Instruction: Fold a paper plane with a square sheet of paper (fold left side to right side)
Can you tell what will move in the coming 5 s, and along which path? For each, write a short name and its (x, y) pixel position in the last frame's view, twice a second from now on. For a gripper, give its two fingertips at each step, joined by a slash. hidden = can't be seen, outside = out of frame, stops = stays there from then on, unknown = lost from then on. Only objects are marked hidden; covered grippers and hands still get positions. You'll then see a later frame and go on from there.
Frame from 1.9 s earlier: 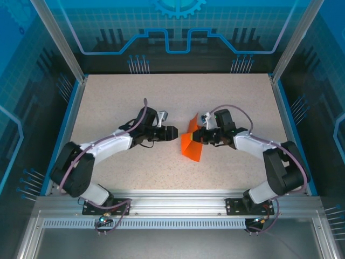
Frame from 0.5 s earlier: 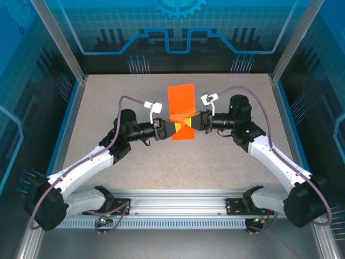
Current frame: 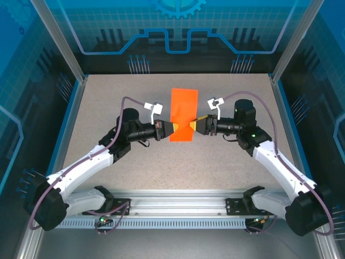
orange paper sheet: (183, 115) (184, 124) (173, 133) (173, 140) (177, 143) (179, 144) stops
robot's left gripper: (178, 126)/(178, 126) (179, 136)/(179, 136) (173, 141)/(173, 141) (175, 147)/(175, 147) (181, 148)/(186, 149) (175, 141)/(188, 140) (159, 147)/(169, 142) (162, 149)/(172, 144) (163, 152)/(173, 146) (167, 151)/(175, 147) (171, 152)/(175, 149)
robot's right gripper: (191, 124)/(193, 122) (220, 133)/(235, 135) (230, 137)/(249, 142) (228, 139)/(246, 144) (225, 140)/(243, 146) (218, 142)/(231, 146) (195, 141)/(199, 141) (186, 132)/(188, 132) stops

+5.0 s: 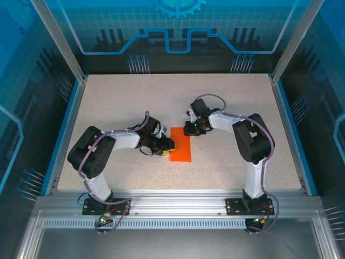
robot's left gripper: (171, 152)/(175, 149) (173, 152)/(173, 152) (173, 155)/(173, 155) (173, 154)/(173, 154) (174, 155)/(174, 155) (168, 152)/(172, 149) (171, 139)/(173, 138) (182, 144)/(182, 144) stops
robot's right gripper: (186, 134)/(188, 134) (187, 133)/(195, 131) (180, 164)/(190, 155) (174, 168)/(182, 157) (176, 161)/(177, 159) (176, 161)/(176, 161) (176, 161)/(176, 161) (177, 161)/(177, 161) (182, 155)/(182, 155) (185, 153)/(185, 153) (186, 154)/(186, 154)

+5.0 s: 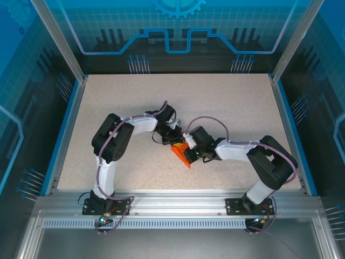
robot's left gripper: (182, 145)/(182, 145) (182, 145)/(182, 145) (182, 145)/(182, 145) (182, 145)/(182, 145) (182, 145)/(182, 145) (181, 145)/(182, 144) (171, 137)/(172, 137) (177, 150)/(177, 150) (178, 153)/(178, 153) stops
robot's right gripper: (186, 154)/(186, 154) (186, 154)/(186, 154) (187, 154)/(187, 154) (186, 154)/(186, 154) (186, 154)/(186, 154) (186, 154)/(186, 154) (186, 154)/(186, 154) (186, 154)/(186, 154) (186, 154)/(186, 154) (186, 154)/(186, 154) (191, 152)/(195, 151)

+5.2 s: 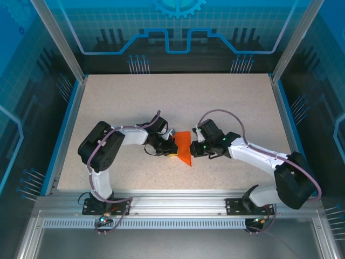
robot's right gripper: (191, 151)/(193, 151) (181, 159)/(181, 159) (180, 159)/(180, 159) (182, 160)/(182, 160) (183, 161)/(183, 161) (184, 162)/(184, 162) (188, 165)/(188, 165) (191, 168)/(191, 168) (195, 168)/(195, 168) (188, 162)/(188, 162) (188, 164)/(188, 164)

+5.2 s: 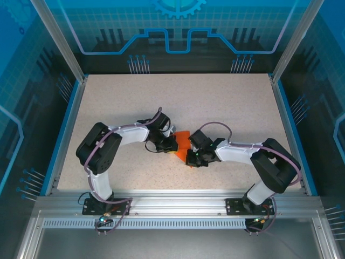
robot's left gripper: (177, 152)/(177, 152) (181, 155)/(181, 155) (181, 158)/(181, 158) (180, 158)/(180, 158) (174, 152)/(174, 152) (169, 148)/(169, 148) (162, 141)/(168, 140) (161, 151)/(169, 146) (163, 152)/(171, 147) (168, 152)/(176, 148) (174, 148)/(181, 145)
robot's right gripper: (188, 164)/(188, 164) (188, 164)/(189, 164) (188, 164)/(189, 164) (189, 164)/(189, 164) (189, 164)/(189, 164) (189, 164)/(189, 164) (187, 151)/(196, 151) (186, 150)/(193, 148) (190, 150)/(190, 150) (192, 150)/(192, 150) (191, 149)/(196, 148)

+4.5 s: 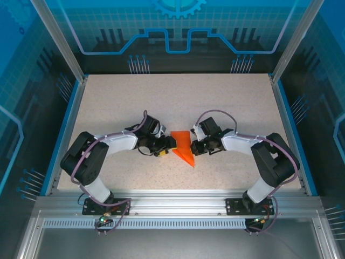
robot's left gripper: (168, 152)/(176, 148) (174, 149)/(181, 145) (177, 145)/(180, 143) (178, 144)/(180, 143) (177, 144)/(180, 143) (168, 138)/(176, 133) (169, 146)/(175, 143) (175, 149)/(181, 146) stops
robot's right gripper: (192, 150)/(192, 150) (191, 149)/(196, 148) (189, 157)/(197, 154) (186, 162)/(193, 159) (188, 160)/(190, 159) (188, 161)/(188, 160) (186, 161)/(187, 161) (186, 162)/(187, 162) (185, 163)/(187, 162) (187, 153)/(192, 153) (185, 150)/(188, 151)

